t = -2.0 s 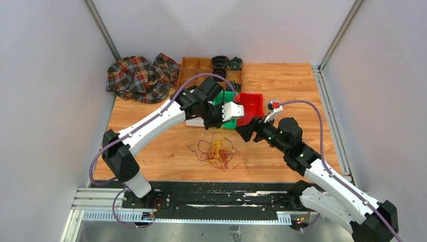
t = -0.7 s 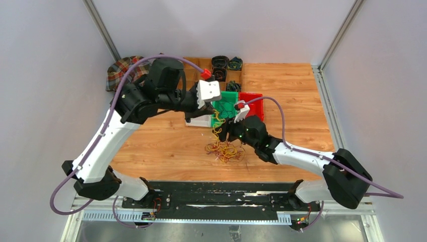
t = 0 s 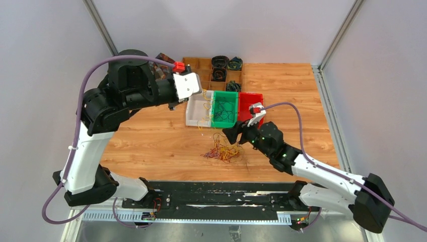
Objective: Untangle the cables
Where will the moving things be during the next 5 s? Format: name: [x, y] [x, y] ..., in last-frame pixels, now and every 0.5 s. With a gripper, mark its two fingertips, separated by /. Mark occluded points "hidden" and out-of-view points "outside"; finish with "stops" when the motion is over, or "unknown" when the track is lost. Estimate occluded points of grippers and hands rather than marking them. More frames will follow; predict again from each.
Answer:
yellow cable: [213, 128] [210, 127] [211, 125] [221, 134] [219, 137] [218, 143] [215, 144] [213, 139] [215, 124] [245, 112] [249, 111]
yellow cable: [226, 151] [221, 150] [224, 146] [224, 142] [221, 145] [219, 149] [217, 150] [213, 151] [214, 146] [218, 147] [218, 147]
yellow cable: [226, 152] [221, 151] [224, 147] [225, 144] [223, 147] [220, 151] [219, 152] [216, 152] [216, 148] stops
tangle of red and purple cables: [222, 152] [218, 150] [220, 146] [224, 142] [222, 144] [219, 148] stops
robot's left gripper: [201, 89]/[201, 89] [200, 88]/[200, 89] [192, 97]/[192, 98] [179, 110]/[184, 127] [198, 108]/[206, 129] [213, 116]/[214, 129] [212, 120]/[212, 120] [210, 120]/[210, 120] [211, 98]/[211, 98] [244, 81]/[244, 81] [257, 82]/[257, 82]
robot's right gripper: [223, 129]/[235, 125] [213, 126]/[224, 117] [213, 122]/[213, 121] [221, 116]/[222, 115] [218, 118]/[218, 117] [213, 124]/[213, 124] [210, 127]/[211, 126] [205, 123]/[208, 121] [223, 116]/[235, 112] [270, 101]/[284, 105] [285, 108]/[296, 113]

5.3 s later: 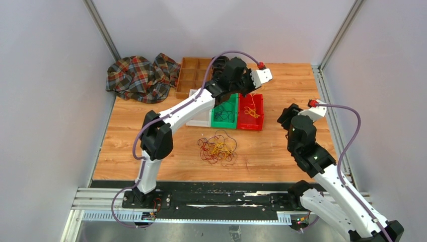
yellow cable: [218, 147] [218, 147] [218, 147] [218, 147] [218, 148] [219, 148] [220, 146] [219, 141] [216, 138] [216, 138] [213, 143]
robot's left gripper: [257, 85]/[257, 85] [254, 100]/[254, 101] [247, 92]/[251, 110] [215, 113]/[216, 132] [221, 135]/[221, 146] [221, 146]/[221, 149] [219, 137]/[219, 137] [215, 130]/[215, 130] [213, 127]/[213, 127] [210, 129]/[210, 130] [209, 132]/[209, 132]
robot's right gripper: [286, 109]/[298, 114] [287, 109]/[299, 115] [286, 110]/[298, 115] [271, 113]/[283, 117] [265, 118]/[275, 120] [267, 119]/[277, 122] [261, 118]/[273, 120] [230, 130]/[241, 123] [218, 142]/[226, 133] [227, 129]/[228, 129] [228, 130]/[231, 127]

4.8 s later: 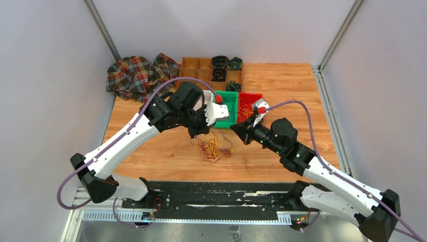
yellow cable: [213, 144] [213, 142] [213, 142] [214, 143] [214, 147] [211, 147] [210, 147] [209, 146] [204, 128] [197, 110] [185, 87]
robot's left gripper: [209, 132]/[209, 132] [208, 132]/[208, 132] [208, 132]/[208, 132] [205, 132]/[205, 136] [204, 125]/[205, 147] [203, 112]/[205, 136] [210, 125]/[209, 144] [207, 131]/[207, 131] [207, 118]/[207, 118] [195, 89]/[195, 89] [185, 58]/[185, 58]
robot's right gripper: [230, 126]/[231, 126] [223, 148]/[229, 135] [216, 151]/[220, 134] [218, 136]/[218, 135] [217, 133]/[218, 132] [215, 135]/[215, 135] [210, 135]/[210, 134] [204, 138]/[207, 130] [198, 128]/[203, 120] [203, 139]/[209, 132] [208, 143]/[212, 138]

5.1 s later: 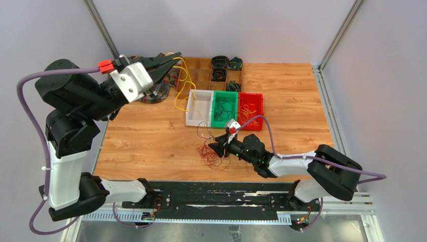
yellow cable: [183, 85] [160, 69] [158, 73] [178, 82] [179, 81] [180, 75] [186, 71] [224, 86] [240, 105] [249, 111] [249, 113]
yellow cable: [211, 146] [211, 146] [211, 145] [212, 142] stops
robot's left gripper: [182, 54]/[182, 54] [132, 4]/[132, 4] [155, 29]/[155, 29] [177, 52]/[178, 52] [177, 53]/[177, 53] [159, 27]/[159, 27] [182, 35]/[182, 35] [226, 57]/[226, 57] [254, 76]/[254, 76] [256, 86]/[256, 86] [255, 92]/[255, 92]
robot's right gripper: [208, 144]/[213, 139] [216, 150]/[219, 147] [208, 132]/[219, 118] [191, 119]/[200, 100] [196, 110]/[196, 109] [221, 140]/[221, 140] [223, 134]/[226, 131] [228, 136]/[241, 127] [261, 124]/[277, 125] [281, 122]/[296, 128] [280, 122]/[295, 128]

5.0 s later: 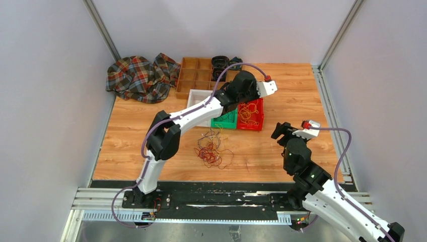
yellow cable: [214, 140] [214, 140] [214, 140] [214, 140] [214, 140] [214, 140] [214, 140] [215, 138] [216, 123] [213, 103] [201, 71]
robot's left gripper: [255, 91]/[255, 91] [257, 101]/[257, 101] [253, 99]/[257, 110] [227, 98]/[232, 112] [218, 126]/[226, 135] [219, 130]/[224, 133] [220, 134]/[226, 139] [226, 131]/[226, 131] [221, 108]/[221, 108] [213, 92]/[213, 92] [197, 70]/[197, 70]
robot's right gripper: [279, 123]/[294, 128] [281, 122]/[296, 127] [281, 120]/[296, 126] [269, 121]/[285, 123] [266, 121]/[281, 123] [267, 121]/[281, 123] [267, 122]/[281, 123] [266, 121]/[279, 122] [244, 119]/[259, 114] [217, 128]/[228, 116] [199, 125]/[210, 112]

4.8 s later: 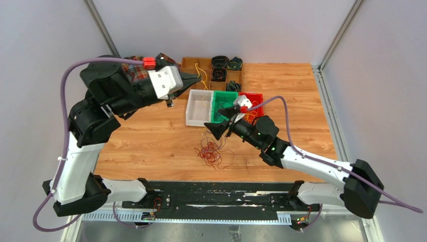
yellow cable: [203, 80] [190, 57] [173, 61] [223, 77] [240, 96] [250, 110] [250, 113] stops
robot's left gripper: [202, 77]/[202, 78] [183, 44]/[183, 45] [179, 50]/[179, 51] [226, 78]/[226, 78] [254, 88]/[254, 88] [261, 87]/[261, 87] [257, 94]/[257, 94] [252, 104]/[252, 104] [254, 112]/[256, 117] [248, 108]/[253, 120] [244, 105]/[248, 119]
robot's right gripper: [204, 123]/[216, 111] [193, 132]/[203, 120] [206, 126]/[218, 115] [235, 105]/[252, 100] [269, 108]/[287, 111] [279, 112]/[297, 117] [285, 112]/[302, 119] [287, 113]/[304, 121] [288, 113]/[305, 121] [288, 112]/[305, 120] [271, 106]/[287, 111]

